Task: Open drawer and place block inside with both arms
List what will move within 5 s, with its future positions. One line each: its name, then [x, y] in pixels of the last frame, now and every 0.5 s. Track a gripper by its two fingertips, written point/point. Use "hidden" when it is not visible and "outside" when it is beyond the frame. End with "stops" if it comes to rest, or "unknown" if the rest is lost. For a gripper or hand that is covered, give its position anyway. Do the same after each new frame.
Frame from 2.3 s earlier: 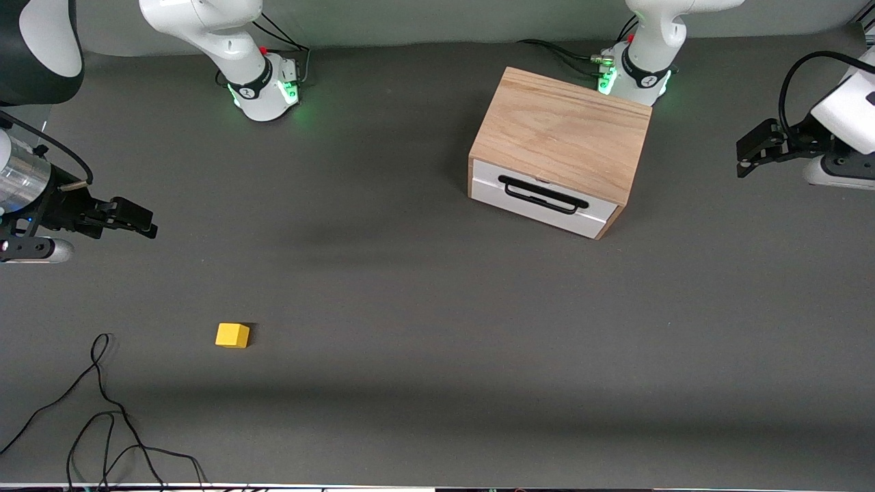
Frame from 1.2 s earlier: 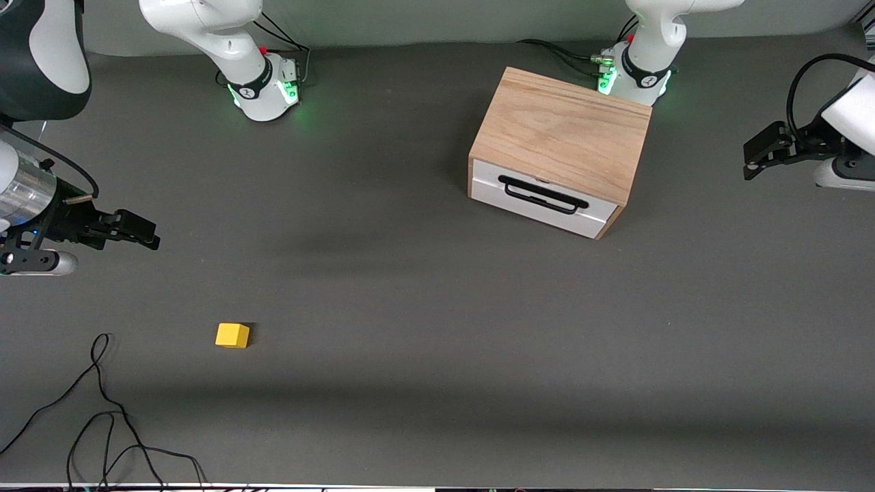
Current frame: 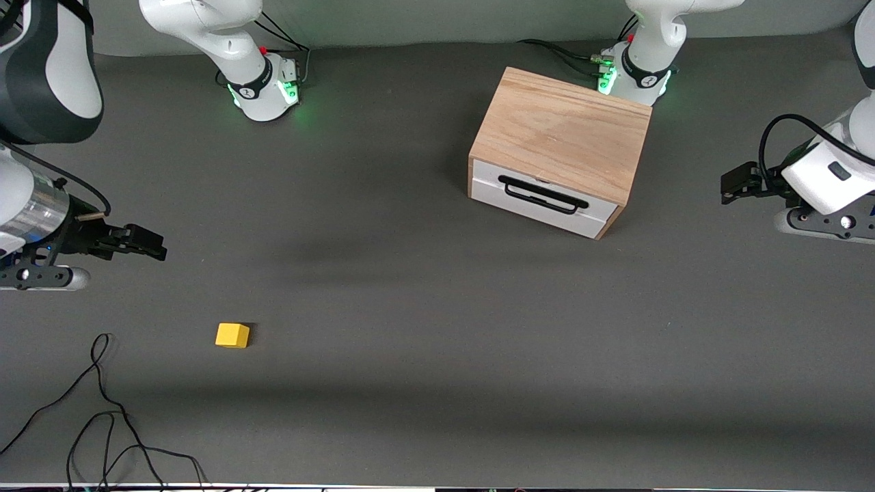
white-fronted drawer with black handle: [554, 171] [554, 171] [554, 171] [554, 171] [554, 171] [554, 171] [554, 171] [549, 182] [545, 193] stops
robot's left gripper: [726, 199]/[786, 206] [717, 196]/[779, 196] [602, 222]/[652, 205] [567, 245]/[606, 221] [541, 225]/[571, 195] [532, 229]/[557, 199] [524, 228]/[547, 201] [525, 231]/[539, 215] [529, 244]/[529, 244] [529, 249]/[532, 246] [525, 256]/[551, 229]
robot's right gripper: [114, 255]/[163, 256] [126, 274]/[174, 275] [135, 292]/[181, 294] [135, 304]/[179, 307] [146, 314]/[189, 318] [156, 321]/[198, 324] [159, 325]/[201, 328] [171, 331]/[211, 334] [174, 336]/[214, 338] stops

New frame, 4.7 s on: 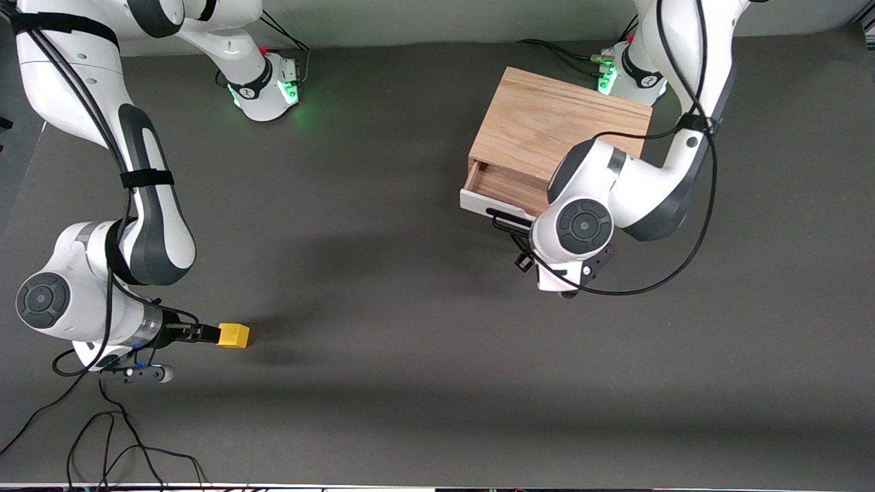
yellow block: [232, 335] [232, 335] [232, 335] [232, 335] [232, 335] [232, 335] [232, 335] [232, 335] [234, 336] [253, 336] [329, 307]
white-fronted drawer with black handle: [544, 195] [544, 195] [544, 195] [544, 196] [542, 200] [539, 205] [537, 208] stops
robot's left gripper: [530, 252]/[543, 238] [524, 258]/[552, 229] [520, 266]/[547, 238] [528, 256]/[544, 239] [535, 248]/[541, 241] [530, 259]/[536, 253] [529, 263]/[535, 256] [529, 282]/[552, 256] [585, 257]/[625, 227] [660, 220]/[714, 202] [679, 224]/[738, 215]
robot's right gripper: [176, 336]/[216, 338] [180, 337]/[219, 339] [181, 338]/[220, 341] [182, 338]/[221, 341] [184, 339]/[223, 342] [186, 340]/[225, 343] [198, 346]/[235, 349] [208, 343]/[243, 346] [216, 341]/[246, 344] [230, 346]/[251, 348] [321, 309]/[342, 317]

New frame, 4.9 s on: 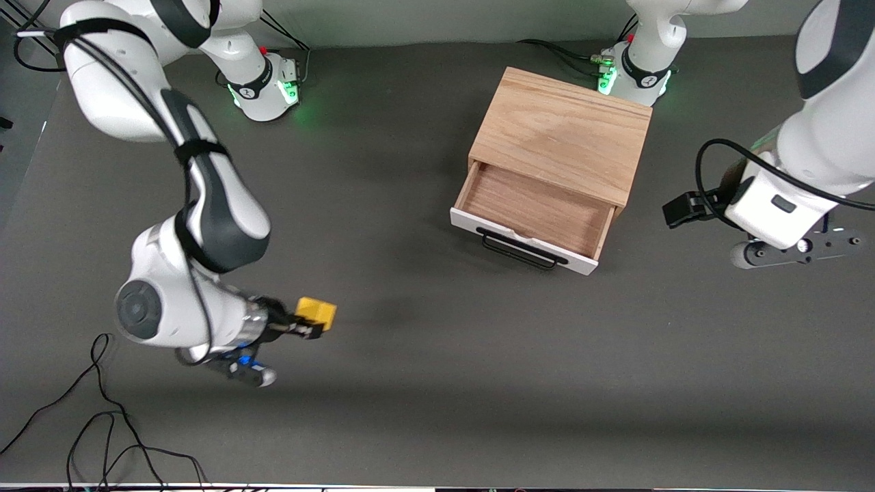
yellow block: [316, 314] [389, 272] [462, 229] [510, 202] [509, 210] stops
robot's left gripper: [673, 223]/[732, 214] [690, 226]/[749, 220] [722, 231]/[784, 228] [730, 213]/[793, 209] [737, 213]/[800, 210] [745, 213]/[809, 211] [730, 190]/[794, 190] [724, 184]/[787, 184] [726, 186]/[789, 185] [728, 188]/[791, 187] [739, 190]/[802, 187]
robot's right gripper: [300, 320]/[321, 327] [427, 239]/[451, 249] [499, 188]/[523, 195] [495, 200]/[518, 207] [495, 206]/[517, 213] [494, 207]/[520, 215] [492, 206]/[530, 217] [419, 233]/[463, 249] [238, 260]/[286, 276] [107, 244]/[156, 251] [107, 229]/[155, 234]

